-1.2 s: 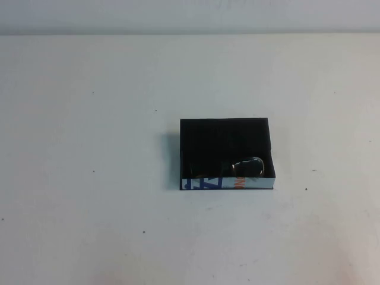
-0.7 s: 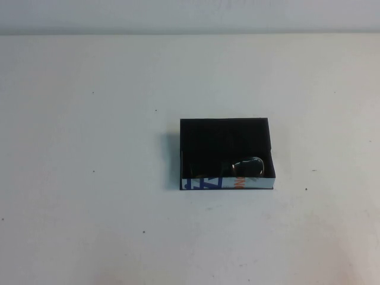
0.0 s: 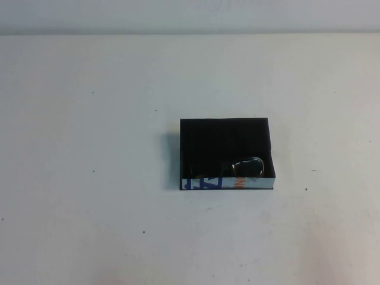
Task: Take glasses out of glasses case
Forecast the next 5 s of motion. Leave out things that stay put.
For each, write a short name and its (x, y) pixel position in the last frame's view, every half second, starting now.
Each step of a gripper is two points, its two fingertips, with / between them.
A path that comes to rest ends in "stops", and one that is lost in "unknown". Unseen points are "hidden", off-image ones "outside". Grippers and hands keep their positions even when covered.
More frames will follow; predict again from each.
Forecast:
black-framed glasses: (227, 169) (227, 169) (228, 172) (229, 176) (229, 176) (229, 176) (228, 175) (250, 135) (322, 155) (350, 196) (346, 201)
robot's right gripper: outside outside outside (268, 141)/(269, 140) (240, 174)/(239, 158) (231, 170)/(230, 155) (225, 175)/(224, 166) (235, 128)/(236, 124) (351, 173)/(355, 173) (344, 191)/(348, 191) (335, 184)/(353, 186)

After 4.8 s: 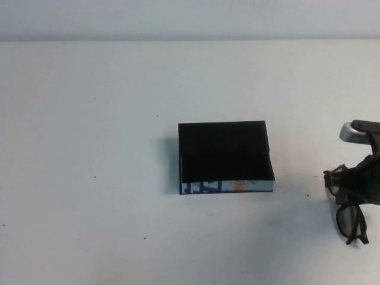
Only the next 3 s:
robot's right gripper: (338, 196)/(346, 197) (377, 137)/outside outside outside outside outside outside

